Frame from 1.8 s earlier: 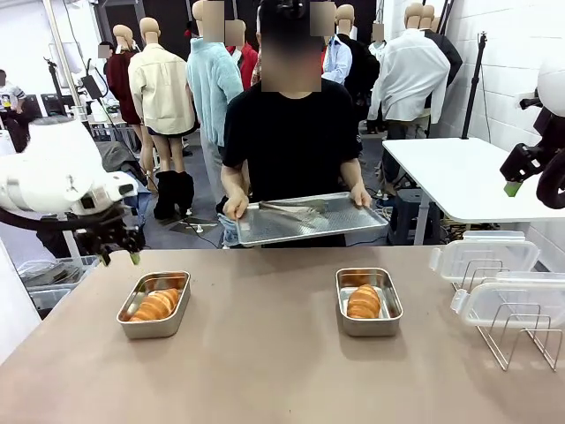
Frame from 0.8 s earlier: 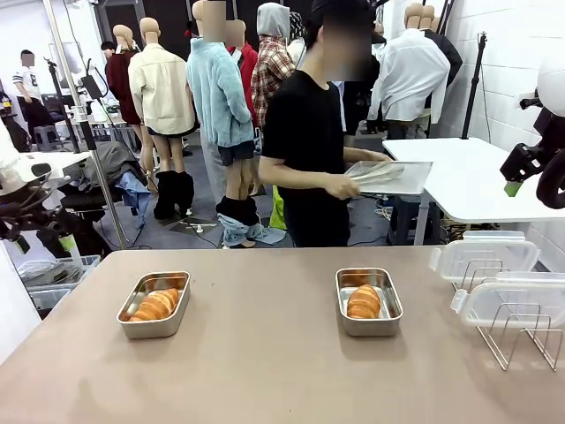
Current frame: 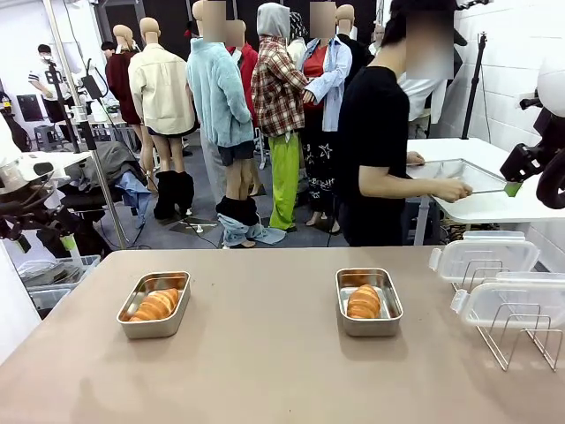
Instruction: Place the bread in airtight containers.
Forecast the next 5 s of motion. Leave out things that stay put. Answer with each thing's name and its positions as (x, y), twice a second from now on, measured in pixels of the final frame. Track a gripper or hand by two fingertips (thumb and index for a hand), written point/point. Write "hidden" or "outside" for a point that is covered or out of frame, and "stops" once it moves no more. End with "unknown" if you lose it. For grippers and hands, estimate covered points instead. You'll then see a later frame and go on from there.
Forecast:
metal tray: (456, 177) (472, 177) (478, 179) stops
metal tongs: (450, 173) (464, 174) (469, 178) stops
hand on the left: (470, 186)/(468, 194) (487, 185)/(485, 193) (490, 184)/(493, 192) (484, 181)/(482, 190) (395, 217)/(391, 224) (333, 231)/(329, 236) (298, 237)/(294, 242) (283, 245)/(278, 250) (267, 252)/(263, 259) (246, 254)/(242, 261) (240, 254)/(236, 261)
hand on the right: (419, 159)/(425, 163) (434, 158)/(440, 162) (446, 159)/(451, 163) (451, 152)/(460, 153) (444, 171)/(450, 174) (406, 196)/(411, 200) (391, 224)/(395, 230) (382, 237)/(386, 243) (373, 249)/(377, 257) (363, 251)/(367, 259) (358, 251)/(362, 259)

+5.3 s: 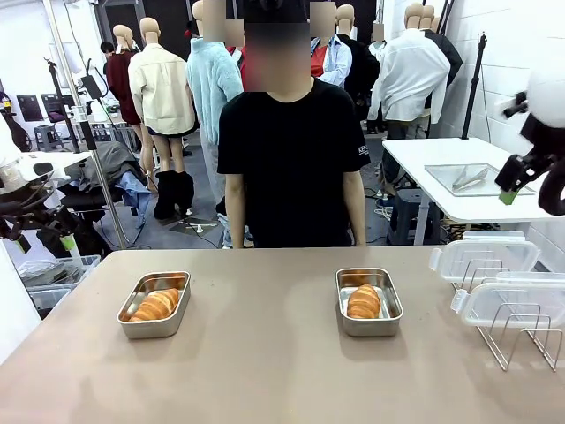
clear plastic lid: (516, 303) (516, 303) (516, 303) (516, 303) (516, 302) (515, 299) (514, 296) (512, 294) (515, 273) (493, 213) (465, 183)
hand on the left: (243, 255)/(238, 262) (251, 256)/(247, 263) (260, 256)/(255, 263) (263, 256)/(258, 263) stops
hand on the right: (357, 252)/(361, 260) (361, 252)/(366, 260) (366, 252)/(371, 260) (368, 252)/(373, 260) (369, 252)/(373, 260) (369, 252)/(373, 260) (369, 252)/(373, 260) (369, 252)/(373, 260) (369, 252)/(374, 260) (369, 251)/(374, 259) (377, 228)/(387, 234)
robot's right gripper: (551, 189)/(506, 200) (503, 236)/(493, 264) (522, 258)/(525, 288) (512, 273)/(517, 301) (508, 281)/(513, 303) (510, 291)/(512, 299) (509, 292)/(510, 294) (507, 290)/(508, 292) (510, 277)/(511, 279) (506, 194)/(506, 196) (436, 166)/(434, 166)

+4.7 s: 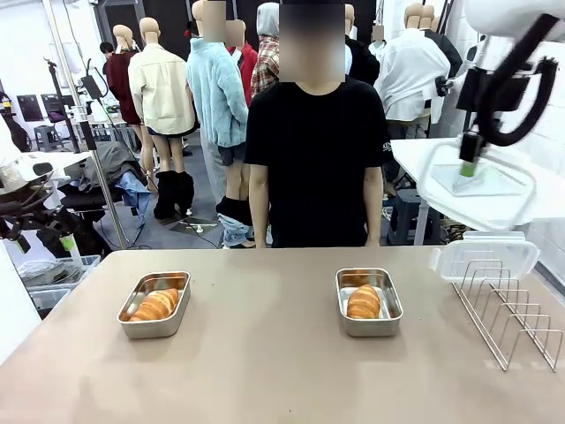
clear plastic lid: (477, 185) (457, 182) (438, 178) (434, 178) (434, 178) (425, 178) (390, 180) (363, 177) (351, 177) (347, 179) (342, 188)
hand on the left: (265, 256)/(260, 263) (265, 256)/(261, 263) (266, 255)/(261, 262) (265, 255)/(261, 262) (265, 255)/(260, 262) (264, 255)/(260, 262) (262, 256)/(258, 263) (257, 256)/(253, 263) (248, 257)/(243, 264) (248, 252)/(243, 260) (273, 224)/(266, 234)
hand on the right: (369, 251)/(373, 259) (383, 213)/(397, 218) (397, 175)/(420, 177) (403, 170)/(426, 168) (406, 171)/(426, 167) (404, 171)/(419, 168) (390, 172)/(389, 179) (376, 169)/(366, 183) (363, 168)/(354, 182) (360, 168)/(348, 183) (362, 176)/(347, 190)
robot's right gripper: (474, 178)/(473, 179) (430, 166)/(428, 166) (430, 167)/(428, 167) (430, 167)/(428, 167) (430, 167)/(428, 167) (434, 166)/(427, 165) (482, 169)/(472, 174) (509, 196)/(516, 211) (504, 195)/(519, 211) (502, 198)/(530, 214) (502, 197)/(531, 213)

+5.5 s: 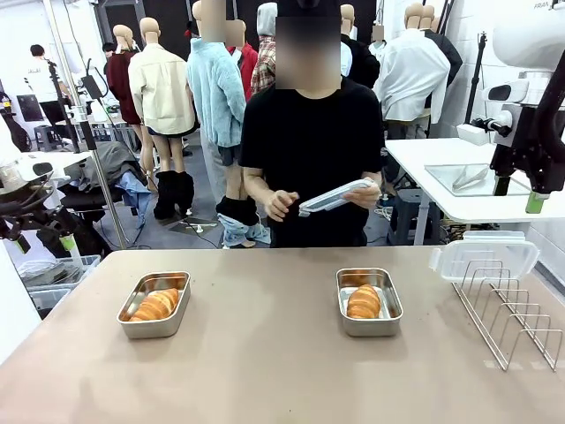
clear plastic lid: (337, 196) (350, 230) (362, 263) (367, 288) stops
hand on the left: (298, 195)/(290, 208) (315, 223)/(307, 235) (333, 252)/(324, 263) (337, 277)/(328, 290) (348, 290)/(340, 307) (356, 298)/(351, 319) (356, 297)/(355, 323) (374, 299)/(380, 322) (376, 287)/(377, 308) (326, 257)/(323, 268) (264, 257)/(260, 264)
hand on the right: (364, 183)/(345, 196) (374, 217)/(373, 230) (385, 252)/(400, 263) (389, 275)/(407, 286) (387, 288)/(407, 304) (384, 296)/(405, 318) (383, 290)/(394, 310) (366, 265)/(354, 269) (366, 261)/(355, 262) (368, 248)/(368, 250) (380, 254)/(384, 261)

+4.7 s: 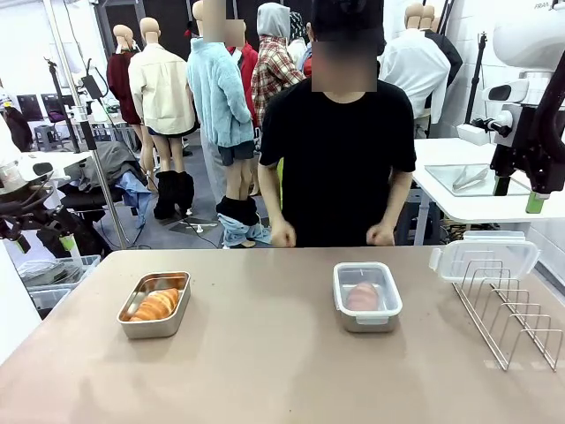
hand on the left: (293, 239)/(288, 246) (259, 258)/(254, 265) (248, 259)/(244, 266) (250, 259)/(245, 266) (258, 258)/(254, 265) (266, 256)/(261, 263) stops
hand on the right: (369, 239)/(376, 245) (371, 254)/(375, 261) (361, 251)/(365, 259) (364, 251)/(368, 259) (369, 253)/(374, 260) stops
robot's right gripper: (502, 197)/(531, 213) (502, 197)/(531, 213) (502, 197)/(531, 213) (502, 197)/(531, 213) (496, 206)/(523, 222) (491, 221)/(515, 237) (481, 232)/(501, 249) (471, 242)/(487, 259) (472, 248)/(483, 260) (473, 253)/(476, 256) (473, 253)/(474, 254)

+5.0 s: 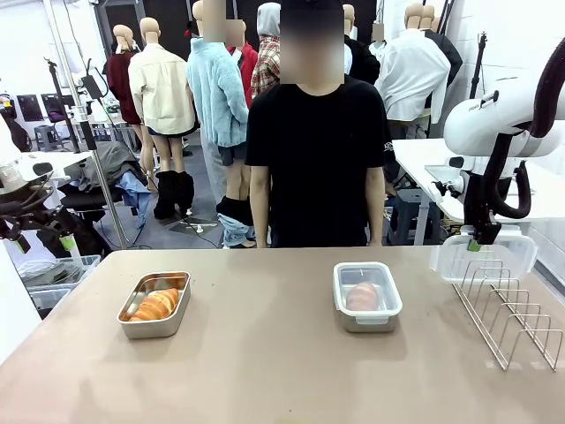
clear plastic lid: (485, 256) (482, 244) (467, 185) (426, 168) (418, 165) (419, 165) (403, 163) (383, 161) (364, 165) (349, 174) (343, 177)
hand on the left: (266, 256)/(261, 263) (266, 256)/(261, 263) (265, 256)/(260, 263) (265, 256)/(260, 263) (265, 256)/(260, 263) (265, 256)/(260, 263) (263, 256)/(259, 264) (261, 257)/(256, 264) (255, 258)/(250, 265) (244, 259)/(239, 266) (238, 260)/(234, 267)
hand on the right: (373, 253)/(377, 260) (372, 253)/(376, 260) (372, 253)/(376, 260) (346, 227)/(350, 235) (359, 181)/(390, 182) (376, 166)/(414, 161) (378, 161)/(399, 162) (376, 157)/(377, 166) (369, 158)/(356, 173) (356, 165)/(342, 180) (350, 167)/(336, 183)
robot's right gripper: (473, 253)/(474, 254) (475, 244)/(476, 245) (459, 175)/(459, 175) (413, 150)/(412, 149) (413, 151)/(411, 150) (412, 150)/(411, 149) (412, 150)/(411, 149) (432, 142)/(426, 139) (490, 154)/(510, 158) (494, 177)/(516, 194) (494, 176)/(516, 192)

